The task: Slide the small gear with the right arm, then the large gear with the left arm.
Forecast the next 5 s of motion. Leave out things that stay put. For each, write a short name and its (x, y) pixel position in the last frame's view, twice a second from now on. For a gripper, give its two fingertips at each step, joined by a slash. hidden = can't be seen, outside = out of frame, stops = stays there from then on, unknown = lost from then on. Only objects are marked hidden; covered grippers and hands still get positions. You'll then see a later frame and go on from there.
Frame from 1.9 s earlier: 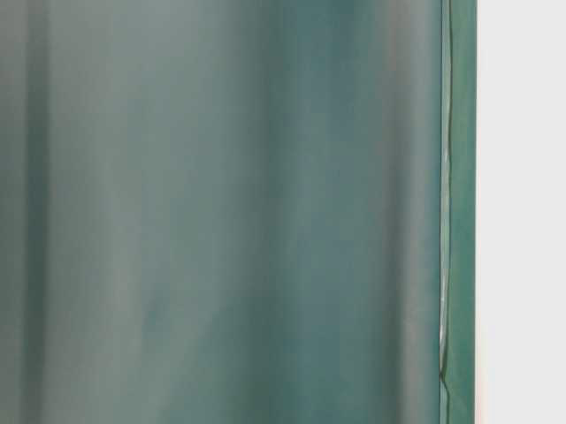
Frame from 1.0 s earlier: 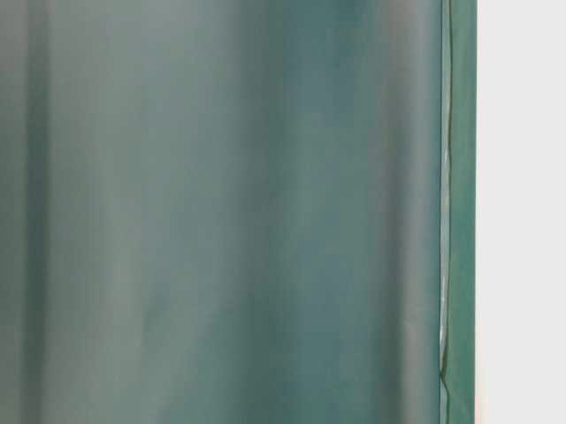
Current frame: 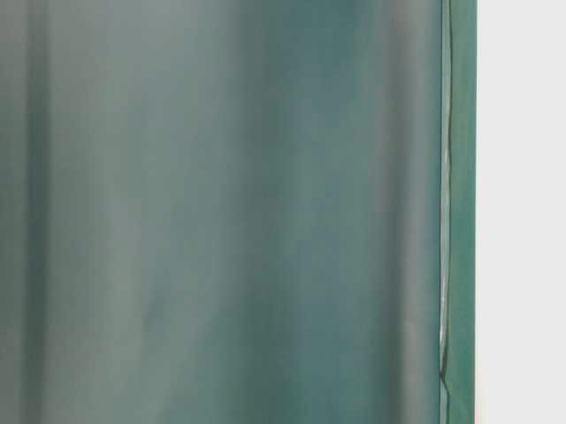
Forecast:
small blue gear: hidden hidden hidden hidden hidden hidden hidden hidden hidden (521, 97) (520, 247)
right gripper: outside outside outside outside outside outside outside outside outside (493, 101)/(495, 94) (492, 249)/(494, 242)

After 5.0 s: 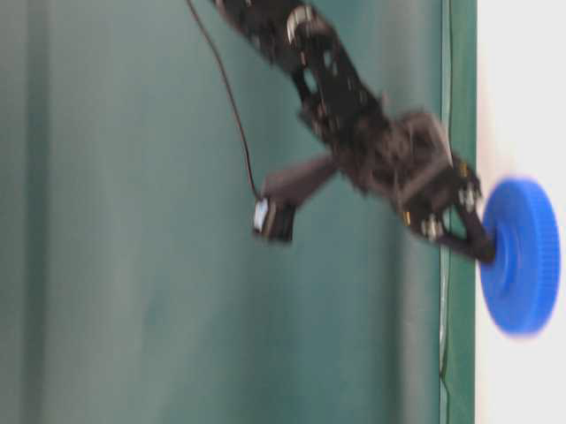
small blue gear: (520, 256) (529, 370) (531, 385) (531, 381) (526, 283) (512, 96) (517, 21) (513, 13) (510, 4) (508, 0) (508, 0)
right gripper: (492, 259)/(494, 252) (502, 387)/(505, 380) (503, 404)/(507, 397) (503, 398)/(507, 391) (497, 286)/(500, 279) (485, 100)/(488, 93) (491, 16)/(493, 9) outside outside outside outside

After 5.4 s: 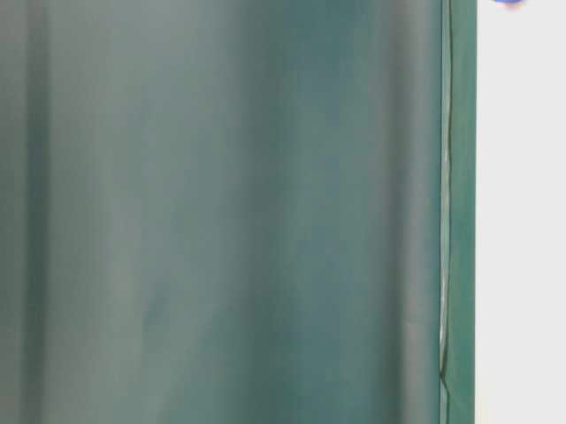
large blue gear: hidden hidden hidden hidden hidden hidden hidden hidden (520, 422) (518, 231) (524, 96)
left gripper: outside outside outside outside outside outside outside outside outside (490, 223)/(491, 231) (498, 85)/(499, 93)

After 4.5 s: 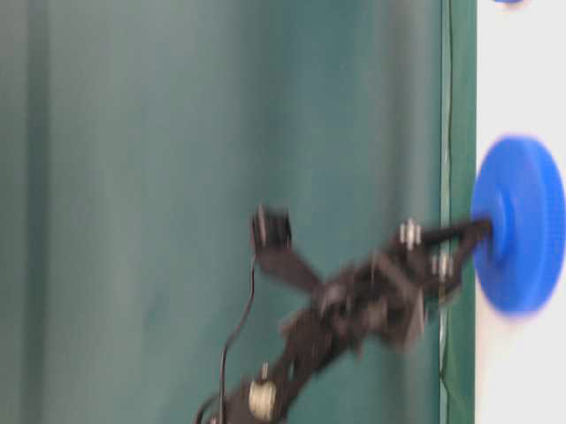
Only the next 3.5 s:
large blue gear: (518, 224) (524, 92) (525, 58) (526, 64) (520, 206) (519, 361) (520, 414) (518, 419)
left gripper: (490, 223)/(491, 231) (498, 80)/(500, 88) (500, 43)/(502, 50) (501, 51)/(503, 58) (493, 200)/(494, 208) outside outside outside

